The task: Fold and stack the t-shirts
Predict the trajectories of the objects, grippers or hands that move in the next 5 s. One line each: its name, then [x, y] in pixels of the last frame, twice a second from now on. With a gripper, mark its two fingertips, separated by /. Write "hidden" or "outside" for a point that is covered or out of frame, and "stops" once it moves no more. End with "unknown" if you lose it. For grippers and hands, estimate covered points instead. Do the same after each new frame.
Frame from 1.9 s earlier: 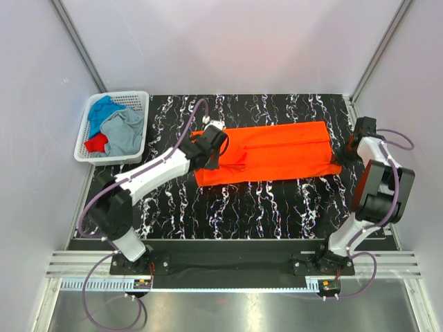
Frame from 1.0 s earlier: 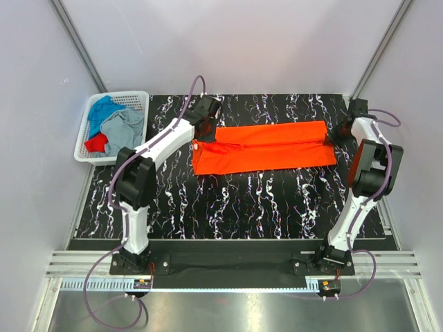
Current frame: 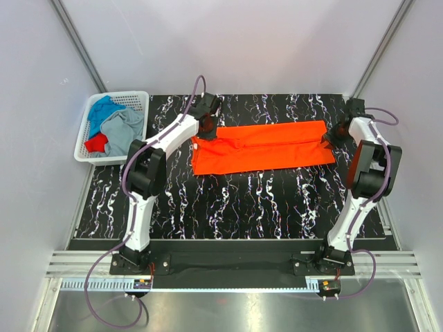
robot's left gripper: [209, 139]/[209, 139] [205, 139]/[205, 139] [207, 139]/[207, 139] [207, 139]/[207, 139] [207, 135]/[207, 135] [210, 127]/[210, 127] [211, 131]/[211, 131] [199, 132]/[207, 131] [199, 157]/[205, 155] [190, 152]/[197, 151] [214, 133]/[222, 132]
robot's right gripper: [322, 144]/[325, 147] [327, 152]/[330, 154] [325, 138]/[332, 143] [324, 140]/[329, 143] [327, 146]/[327, 146] [333, 141]/[333, 141] [332, 144]/[333, 144] [332, 141]/[334, 143] [329, 156]/[331, 158] [330, 162]/[335, 166] [326, 153]/[335, 160]

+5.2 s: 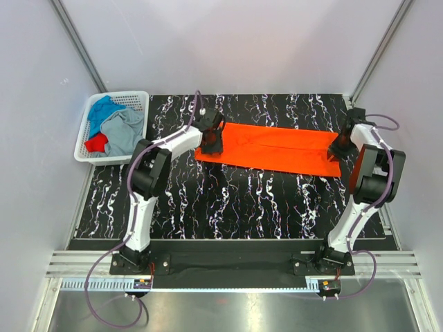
orange t-shirt: [269, 148] [274, 147] [267, 145] [267, 144] [268, 144] [269, 144] [269, 144] [262, 142] [251, 140] stops
robot's left gripper: [211, 152]/[219, 151] [203, 146]/[211, 144] [197, 141]/[205, 139] [198, 140]/[206, 137] [199, 132]/[209, 130] [201, 123]/[210, 120] [226, 140]/[226, 140] [207, 140]/[207, 140] [199, 133]/[200, 132] [215, 152]/[217, 152] [238, 154]/[241, 154]
robot's right gripper: [330, 159]/[332, 160] [338, 161]/[340, 162] [342, 150]/[342, 150] [335, 155]/[335, 155] [335, 162]/[335, 162] [342, 143]/[348, 150] [318, 136]/[325, 143] [317, 134]/[324, 141] [306, 133]/[314, 140] [310, 131]/[319, 138] [308, 158]/[317, 165]

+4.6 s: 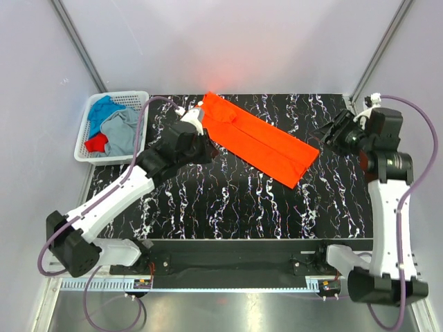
orange t-shirt: [251, 140] [251, 140] [251, 140] [252, 145] [242, 166] [234, 176] stops
robot's left gripper: [215, 152]/[218, 152] [248, 156]/[250, 155] [285, 167]/[286, 167] [282, 176]/[284, 176] [244, 210]/[247, 210] [212, 219]/[217, 218] [210, 231]/[215, 231] [211, 233]/[216, 233] [208, 240]/[214, 240] [206, 228]/[215, 228] [204, 185]/[213, 184]
robot's right gripper: [312, 133]/[321, 140] [307, 164]/[316, 171] [305, 165]/[313, 171] [305, 160]/[313, 166] [297, 155]/[303, 161] [274, 197]/[274, 197] [270, 223]/[270, 223] [265, 227]/[265, 227] [265, 232]/[265, 232] [266, 226]/[266, 226] [265, 232]/[265, 232]

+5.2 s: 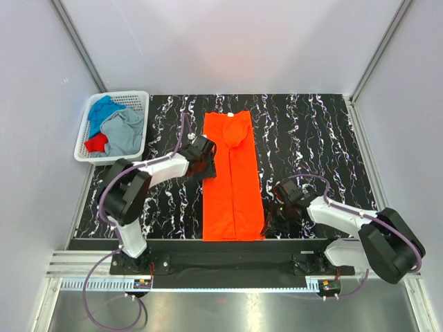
orange t-shirt: [232, 178] [231, 169] [231, 168] [231, 168] [231, 168] [231, 168] [231, 168] [233, 168] [235, 170] [235, 162] [234, 146]
robot's left gripper: [206, 177]/[214, 176] [210, 161]/[218, 159] [195, 176]/[208, 174] [187, 218]/[198, 215] [191, 220]/[200, 218] [191, 221]/[201, 218] [192, 222]/[201, 220] [201, 222]/[201, 222] [208, 227]/[208, 227] [214, 212]/[214, 212] [212, 177]/[212, 177]
robot's right gripper: [262, 233]/[262, 233] [265, 214]/[268, 215] [258, 216]/[266, 219] [257, 223]/[264, 226] [256, 226]/[261, 228] [257, 228]/[260, 228] [258, 228]/[259, 228] [263, 227]/[263, 227] [267, 229]/[267, 229] [263, 215]/[263, 215] [261, 179]/[261, 179]

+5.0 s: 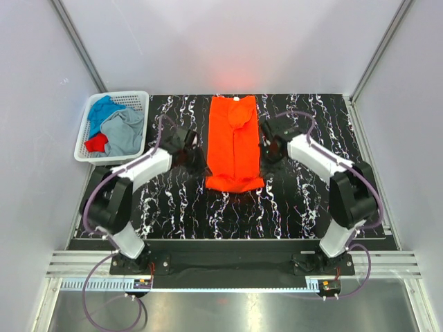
orange t-shirt: [234, 145] [233, 134] [234, 131] [235, 130] [235, 129] [236, 131] [240, 143] [237, 156] stops
robot's left gripper: [211, 174]/[211, 174] [209, 138]/[209, 138] [210, 134]/[210, 134] [200, 135]/[207, 130] [202, 162]/[209, 159] [209, 162]/[211, 161] [211, 180]/[211, 180] [200, 179]/[210, 176] [206, 164]/[214, 162] [208, 161]/[215, 160] [211, 159]/[216, 158]
robot's right gripper: [261, 176]/[261, 176] [257, 143]/[257, 143] [259, 134]/[259, 134] [259, 131]/[268, 132] [260, 156]/[271, 157] [259, 158]/[265, 160] [266, 180]/[267, 181] [265, 170]/[273, 172] [262, 160]/[269, 162] [264, 159]/[265, 160] [263, 156]/[264, 157]

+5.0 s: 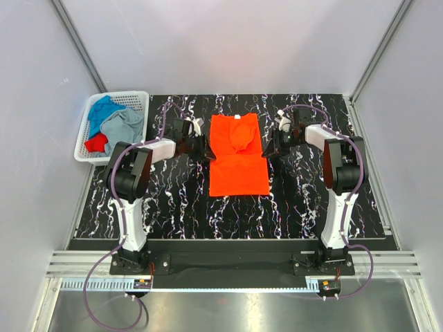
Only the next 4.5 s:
robot's left gripper: [211, 159]/[216, 158] [211, 158]/[216, 157] [211, 155]/[216, 154] [211, 154]/[216, 153] [211, 157]/[216, 156] [215, 157]/[215, 157] [216, 152]/[217, 152] [214, 151]/[214, 151] [211, 147]/[211, 147] [210, 146]/[210, 146]

